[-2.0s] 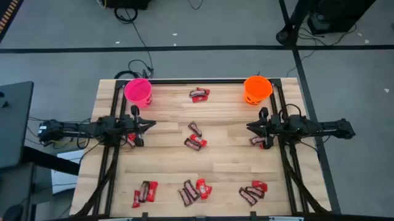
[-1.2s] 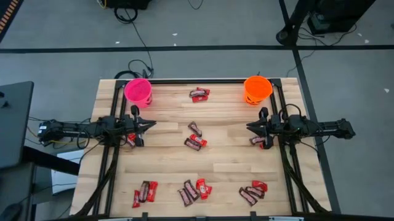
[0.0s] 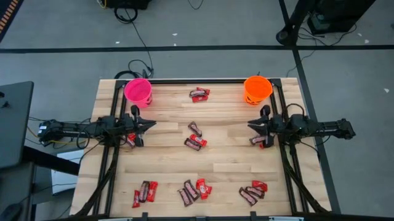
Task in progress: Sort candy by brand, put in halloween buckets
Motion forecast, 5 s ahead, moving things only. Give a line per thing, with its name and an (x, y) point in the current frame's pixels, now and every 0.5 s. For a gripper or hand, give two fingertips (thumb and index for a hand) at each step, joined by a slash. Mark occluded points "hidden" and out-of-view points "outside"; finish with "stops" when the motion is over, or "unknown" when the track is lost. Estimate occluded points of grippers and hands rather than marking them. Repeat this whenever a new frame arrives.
brown Snickers bar: (197, 93) (197, 93) (197, 93) (197, 93) (197, 93) (197, 93) (197, 93) (197, 93) (196, 92) (183, 89) (165, 89)
robot's left gripper: (157, 122)/(157, 124) (156, 120)/(156, 121) (158, 120)/(158, 123) (165, 114)/(166, 118) (181, 102)/(182, 105) (192, 89)/(194, 94) (191, 90)/(193, 96) (192, 92)/(192, 94) (190, 92)/(190, 92) (172, 85)/(172, 85) (154, 87)/(154, 87)
robot's right gripper: (248, 124)/(248, 121) (250, 111)/(250, 109) (239, 120)/(239, 118) (231, 118)/(232, 116) (217, 112)/(218, 110) (215, 114)/(217, 113) (214, 115)/(216, 113) (214, 118)/(216, 116) (213, 118)/(215, 117) (214, 111)/(214, 111) (214, 111)/(214, 110)

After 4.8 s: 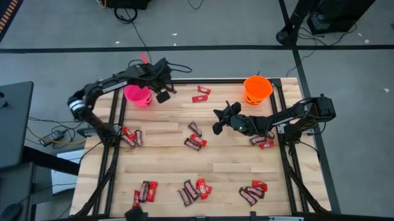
brown Snickers bar: (170, 89) (158, 90) (148, 91) (145, 91) hidden hidden hidden hidden (142, 95) stops
robot's left gripper: (160, 86)/(160, 86) (147, 89)/(147, 89) (137, 88)/(137, 88) (130, 88)/(132, 89) (132, 85)/(136, 89) (143, 87)/(146, 93) (165, 106)/(166, 112) (183, 113)/(184, 119) (191, 118)/(192, 124) (193, 121)/(193, 127) (193, 126)/(193, 126)
robot's right gripper: (214, 111)/(214, 111) (214, 111)/(214, 111) (213, 112)/(214, 111) (210, 116)/(211, 115) (217, 106)/(218, 105) (210, 120)/(211, 119) (200, 118)/(201, 117) (210, 125)/(210, 124) (210, 115)/(211, 114) stops

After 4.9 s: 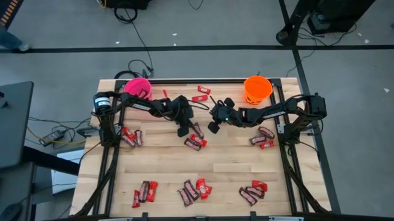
brown Snickers bar: (198, 130) (196, 129) (195, 127) (193, 125) (193, 127) (193, 129) (193, 127) (193, 126) (193, 125) (193, 125) (190, 120)
robot's left gripper: (193, 125)/(193, 126) (190, 121)/(190, 121) (179, 107)/(179, 107) (191, 113)/(192, 118) (194, 118)/(195, 123) (192, 122)/(192, 124) (187, 115)/(188, 115) (190, 121)/(190, 126) (190, 120)/(189, 130) (191, 122)/(190, 128) (187, 119)/(187, 123)

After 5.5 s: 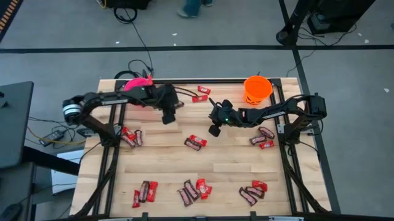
brown Snickers bar: (177, 106) (162, 95) hidden hidden hidden (135, 96) stops
robot's left gripper: (172, 105)/(173, 109) (156, 96)/(158, 100) (142, 89)/(145, 93) (132, 86)/(137, 90) (130, 86)/(137, 92) (139, 107)/(145, 112) (141, 131)/(147, 136) (136, 135)/(142, 140) (137, 135)/(143, 140) (144, 135)/(149, 140) (146, 135)/(149, 139)
robot's right gripper: (209, 117)/(210, 115) (209, 118)/(210, 117) (209, 119)/(209, 118) (209, 120)/(210, 118) (210, 122)/(211, 120) (210, 122)/(211, 120) (210, 121)/(210, 120) (209, 121)/(210, 120) (209, 122)/(210, 120) (209, 125)/(209, 123) (208, 126)/(209, 124)

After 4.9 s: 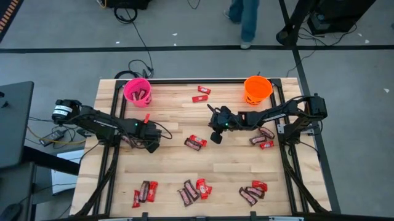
hand on the left: outside outside (204, 2)/(203, 6) (197, 4)/(194, 6) (190, 5)/(187, 7) (187, 6)/(183, 9) outside outside outside outside (172, 13)/(167, 17)
hand on the right: outside (277, 6)/(278, 10) (273, 5)/(275, 10) (258, 21)/(261, 27) (235, 24)/(236, 33) (204, 1)/(199, 15) outside outside outside outside (241, 20)/(244, 26)
robot's left gripper: (146, 136)/(149, 139) (147, 125)/(150, 129) (151, 109)/(154, 114) (154, 94)/(158, 98) (150, 80)/(154, 84) (150, 85)/(154, 88) (150, 85)/(154, 88) (149, 88)/(153, 91) (145, 90)/(149, 92) (143, 89)/(148, 91) (142, 85)/(148, 88)

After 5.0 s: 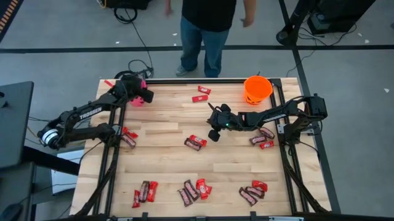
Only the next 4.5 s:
hand on the left: (172, 13)/(167, 17) (180, 7)/(177, 12) outside outside outside outside outside outside outside outside
hand on the right: (241, 20)/(244, 26) (231, 45)/(234, 53) (186, 25)/(190, 30) (155, 11)/(158, 17) outside (96, 16)/(100, 20) (51, 7)/(55, 11) outside outside outside
robot's left gripper: (142, 85)/(148, 88) (142, 86)/(149, 90) (158, 113)/(161, 119) (153, 146)/(155, 152) (134, 149)/(137, 155) (132, 140)/(136, 146) (150, 134)/(154, 141) (146, 131)/(151, 139) (142, 134)/(149, 144) (147, 137)/(150, 141)
robot's right gripper: (207, 121)/(208, 120) (207, 121)/(208, 119) (207, 118)/(208, 116) (206, 115)/(207, 113) (205, 112)/(206, 110) (205, 112)/(206, 110) stops

